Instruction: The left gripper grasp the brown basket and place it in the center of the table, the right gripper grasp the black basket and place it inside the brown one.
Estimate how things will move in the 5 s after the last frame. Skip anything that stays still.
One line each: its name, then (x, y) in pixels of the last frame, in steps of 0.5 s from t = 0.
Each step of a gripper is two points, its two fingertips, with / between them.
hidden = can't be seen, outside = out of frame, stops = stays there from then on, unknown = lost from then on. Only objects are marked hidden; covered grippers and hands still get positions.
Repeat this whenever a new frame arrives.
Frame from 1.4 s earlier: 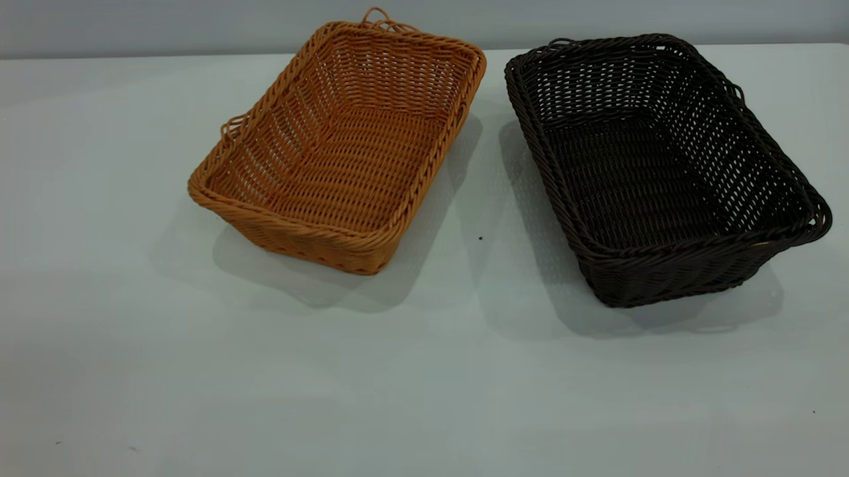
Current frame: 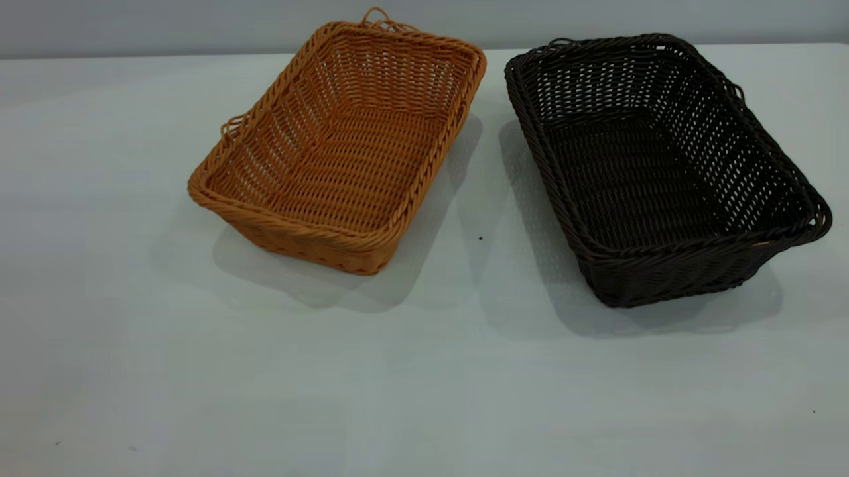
brown wicker basket: (342, 148) (342, 148) (342, 148) (342, 148) (342, 148) (342, 148) (342, 148) (342, 148) (342, 148) (340, 147) (322, 135)
black wicker basket: (657, 168) (657, 168) (657, 168) (657, 168) (657, 168) (657, 168) (657, 168) (657, 168) (657, 168) (647, 152) (610, 69)
robot's left gripper: outside outside outside outside outside outside (203, 60)/(247, 65) (253, 140)/(292, 146) (263, 149)/(293, 153) (275, 146)/(285, 148) (263, 118)/(269, 121)
robot's right gripper: outside outside (652, 199)/(708, 276) (572, 218)/(607, 290) (642, 238)/(674, 301) (671, 255)/(702, 312) (671, 263)/(699, 316) (682, 264)/(711, 316) (700, 258)/(725, 301) (702, 257)/(711, 273) (704, 158)/(709, 166)

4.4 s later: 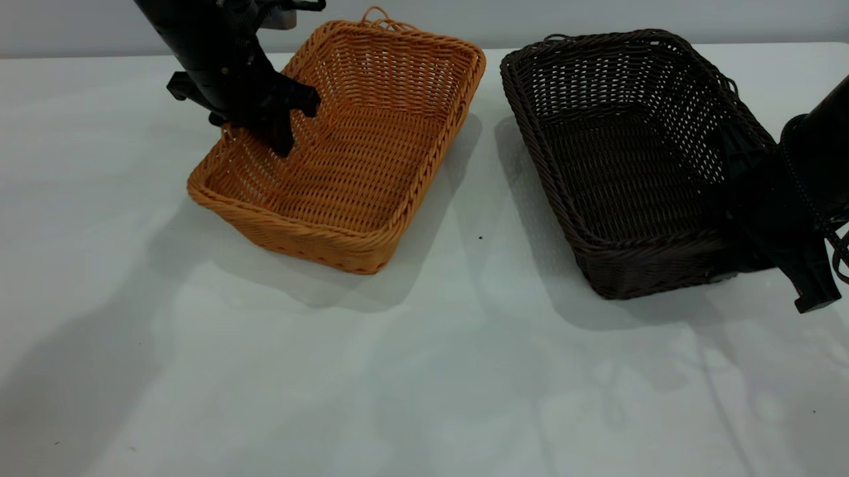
brown wicker basket: (342, 148) (324, 137) (355, 156) (378, 176) (400, 196) (422, 216) stops
black wicker basket: (651, 162) (615, 79) (604, 15) hidden hidden hidden hidden (428, 104) (420, 167) (424, 180) (425, 180)
robot's left gripper: (272, 146)/(287, 148) (267, 119)/(273, 122) (309, 113)/(312, 118) (408, 131)/(408, 138) (419, 142)/(419, 161) (416, 72)/(415, 112) outside outside outside outside outside
robot's right gripper: (700, 254)/(713, 277) (705, 186)/(710, 194) (716, 33)/(722, 41) outside outside outside outside (563, 108)/(571, 111) (559, 165)/(567, 167) (548, 159)/(581, 169) (578, 53)/(626, 61)

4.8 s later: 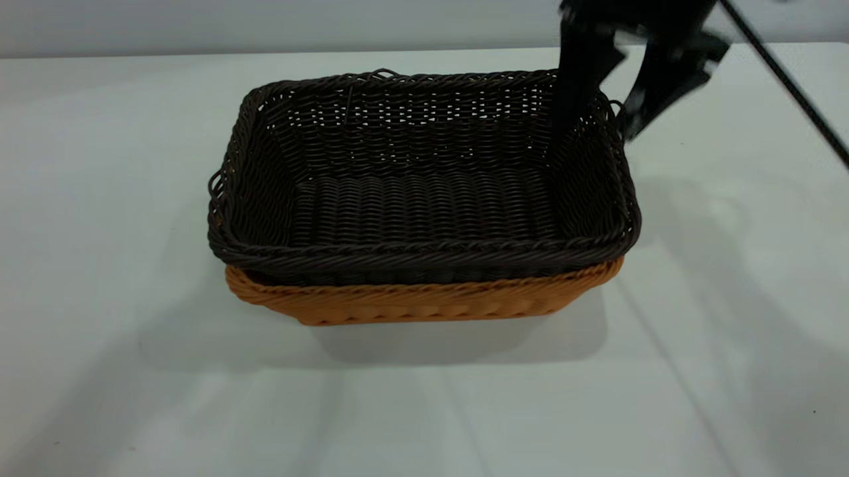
robot's right gripper: (562, 120)/(608, 130) outside outside outside outside outside outside outside outside stops

